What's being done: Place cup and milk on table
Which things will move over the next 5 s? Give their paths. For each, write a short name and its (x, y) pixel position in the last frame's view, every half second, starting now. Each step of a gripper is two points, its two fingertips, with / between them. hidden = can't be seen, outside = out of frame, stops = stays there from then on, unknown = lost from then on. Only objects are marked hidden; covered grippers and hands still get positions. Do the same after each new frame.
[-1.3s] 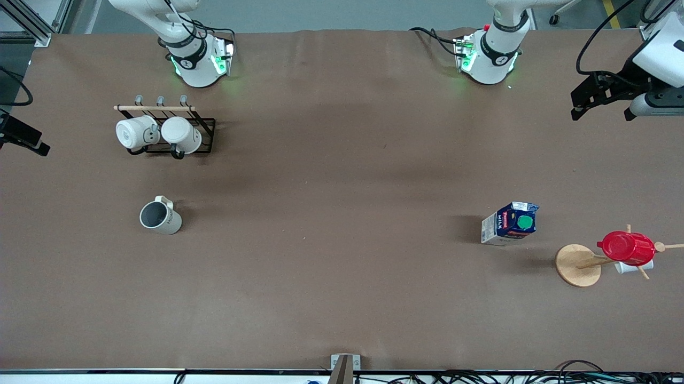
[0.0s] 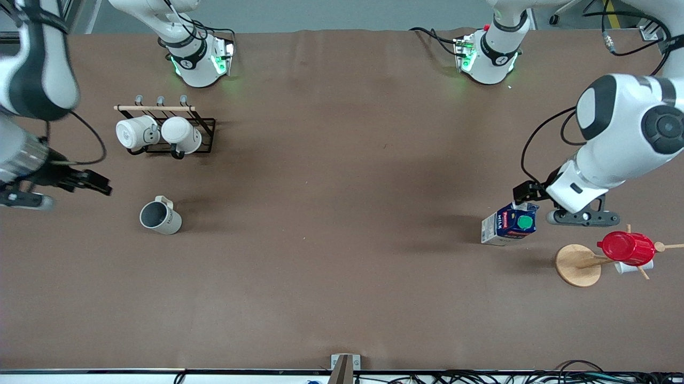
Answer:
grey mug: (160, 215) (160, 215) (160, 215) (182, 211) (217, 205) (251, 198) (288, 199) (318, 199) stops
blue and white milk carton: (509, 224) (509, 224) (509, 224) (511, 224) (515, 225) (519, 225) (507, 224) (489, 221) (446, 212) (396, 203) (363, 191)
robot's left gripper: (518, 202)/(554, 204) (510, 214)/(543, 216) (507, 218)/(537, 219) (511, 220)/(526, 221) (518, 219)/(533, 220) (526, 220)/(540, 221) (521, 220)/(536, 221) (495, 216)/(510, 217) (443, 207)/(457, 205) (393, 200)/(406, 197) (356, 186)/(368, 183)
robot's right gripper: (74, 188)/(108, 192) (125, 207)/(153, 209) (135, 213)/(161, 213) (148, 215)/(152, 215) (162, 213)/(163, 213) (237, 199)/(239, 199) (288, 195)/(289, 195) (307, 196)/(308, 197) (309, 194)/(314, 195) (302, 194)/(321, 199) (229, 187)/(263, 194)

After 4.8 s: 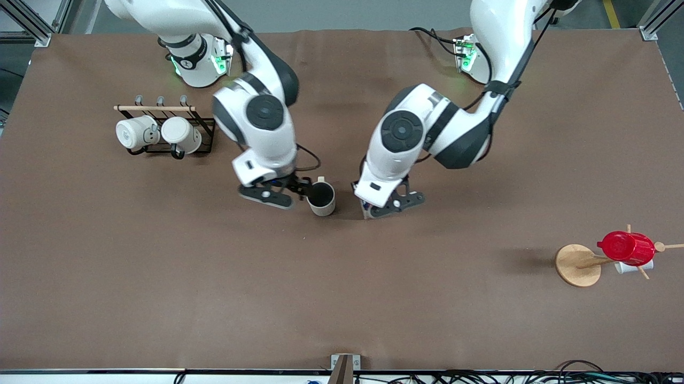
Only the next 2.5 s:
blue and white milk carton: (371, 196) (353, 184) stops
robot's left gripper: (370, 194)/(383, 190) (344, 181)/(357, 177) (341, 189)/(369, 181) (453, 186)/(492, 175) (552, 145)/(600, 141) (570, 99)/(616, 99)
robot's right gripper: (272, 189)/(302, 197) (142, 187)/(180, 194) (50, 158)/(92, 164) (1, 149)/(46, 153) (15, 140)/(60, 145) (10, 142)/(57, 144)

